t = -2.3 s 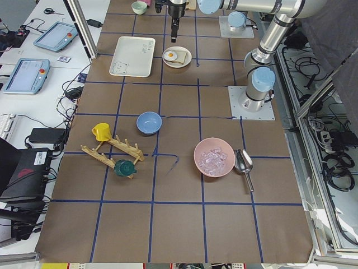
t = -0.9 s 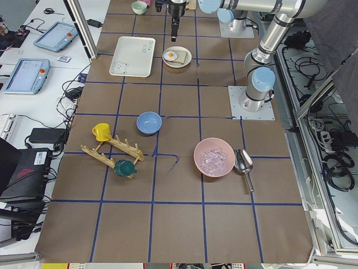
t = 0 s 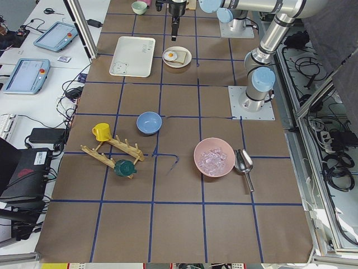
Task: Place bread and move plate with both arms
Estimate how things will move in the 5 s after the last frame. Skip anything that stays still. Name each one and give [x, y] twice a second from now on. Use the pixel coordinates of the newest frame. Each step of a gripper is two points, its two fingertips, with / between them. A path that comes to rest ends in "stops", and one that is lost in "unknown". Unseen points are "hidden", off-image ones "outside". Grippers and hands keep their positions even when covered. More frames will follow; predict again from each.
robot's right gripper: outside outside outside outside outside outside outside outside outside [162, 14]/[162, 14] [171, 27]/[171, 27]

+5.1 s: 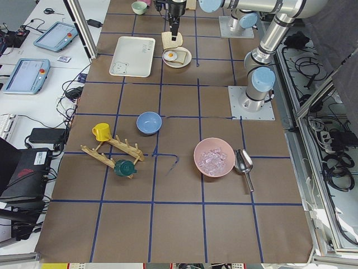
top bread slice: [172, 40] [173, 45] [175, 50] [175, 52] [175, 53] [175, 53] [175, 53] [175, 53] [175, 53] [169, 50] [161, 47]
round cream plate: [177, 57] [177, 57] [177, 57] [177, 57] [177, 57] [177, 57] [177, 57] [177, 57] [177, 57] [171, 54] [163, 51]
bread slice with fried egg: [176, 57] [176, 57] [176, 57] [176, 57] [176, 57] [176, 57] [176, 57] [176, 57] [176, 57] [170, 54] [162, 51]
robot's left gripper: [174, 41]/[175, 30] [174, 41]/[175, 30] [174, 41]/[174, 30] [173, 41]/[174, 30] [173, 42]/[174, 30] [174, 53]/[170, 42] [181, 64]/[175, 55] [187, 70]/[181, 62] [186, 70]/[183, 66] [181, 67]/[180, 66] [171, 56]/[171, 56]
robot's right gripper: [173, 31]/[173, 31] [179, 43]/[179, 43] [178, 44]/[178, 44] [177, 43]/[177, 42] [175, 41]/[174, 39] [163, 20]/[162, 15] [164, 1]/outside outside outside outside outside

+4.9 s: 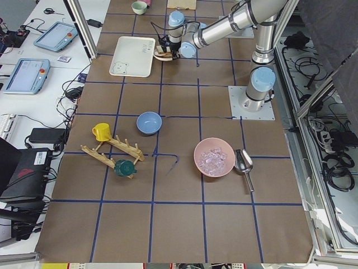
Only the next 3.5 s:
top bread slice: [165, 48] [152, 46] [138, 44] [134, 47] stops
round cream plate: [167, 52] [153, 50] [140, 48] [136, 51] stops
bread slice with fried egg: [166, 52] [152, 50] [139, 48] [135, 51] stops
robot's left gripper: [174, 60]/[174, 59] [158, 49]/[158, 48] [145, 54]/[145, 53] [144, 60]/[143, 59] [145, 57]/[141, 49] [164, 45]/[159, 34] [176, 38]/[177, 27] [175, 39]/[176, 28]

